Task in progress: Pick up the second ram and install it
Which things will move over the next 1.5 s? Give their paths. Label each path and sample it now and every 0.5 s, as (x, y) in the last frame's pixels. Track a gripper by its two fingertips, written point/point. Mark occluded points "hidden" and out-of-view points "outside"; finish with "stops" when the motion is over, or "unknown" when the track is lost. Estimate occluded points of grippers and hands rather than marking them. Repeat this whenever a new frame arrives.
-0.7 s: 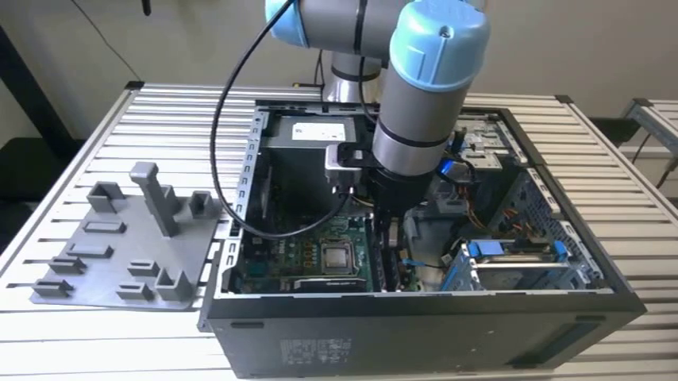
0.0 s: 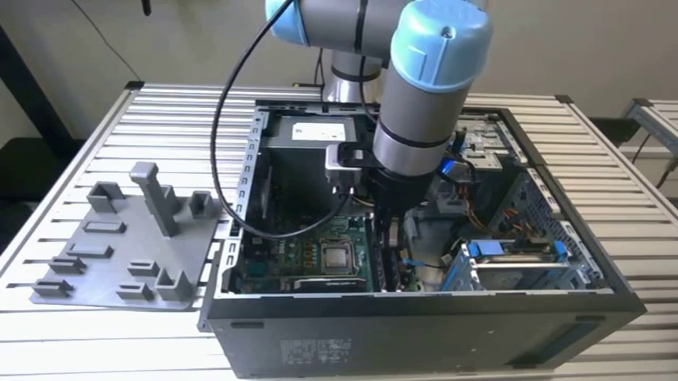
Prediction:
gripper: (379, 244)/(379, 244) (380, 239)/(381, 239) (382, 233)/(382, 233) (384, 226)/(384, 226)

